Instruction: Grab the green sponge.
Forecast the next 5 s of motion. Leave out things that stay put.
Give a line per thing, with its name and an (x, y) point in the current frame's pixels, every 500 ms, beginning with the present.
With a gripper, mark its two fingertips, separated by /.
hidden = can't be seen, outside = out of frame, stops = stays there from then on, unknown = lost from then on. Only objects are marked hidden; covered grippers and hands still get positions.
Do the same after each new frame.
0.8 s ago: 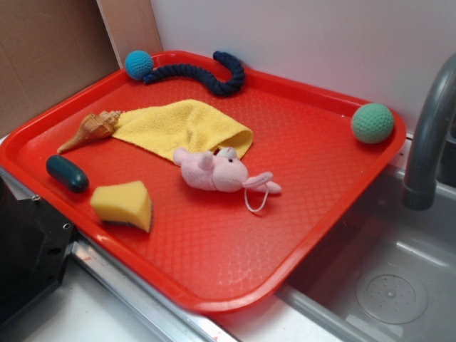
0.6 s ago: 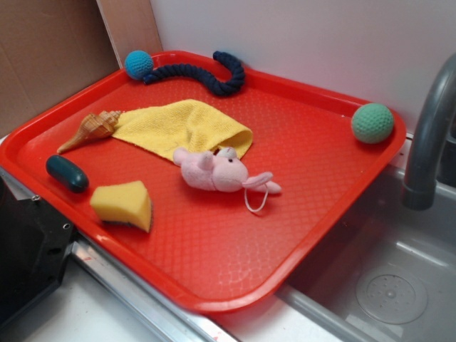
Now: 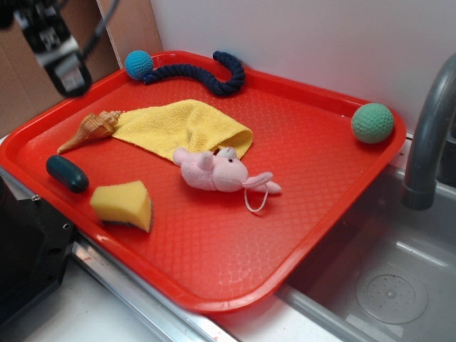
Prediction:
yellow sponge with dark green pad: (123, 205) (123, 205) (130, 204) (135, 200) stops
robot's right gripper: (69, 57)/(85, 80) (111, 162)/(120, 194) (112, 199)/(111, 238) (109, 180)/(113, 217) (83, 178)/(86, 217) (127, 151)/(131, 186) (162, 140)/(145, 171) (168, 149)/(146, 185) (134, 174)/(111, 212) (111, 201)/(86, 242) (109, 173)/(87, 215)

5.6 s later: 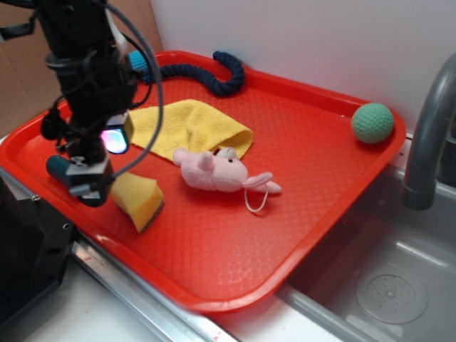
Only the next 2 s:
yellow sponge with dark green pad: (136, 200) (166, 179) (177, 170) (117, 123) (81, 95)
pink plush bunny: (219, 173) (224, 171) (229, 168) stops
robot's right gripper: (131, 159)/(114, 197) (183, 170)/(170, 203) (186, 169)/(179, 187) (159, 148)/(155, 164) (44, 59)/(50, 68)

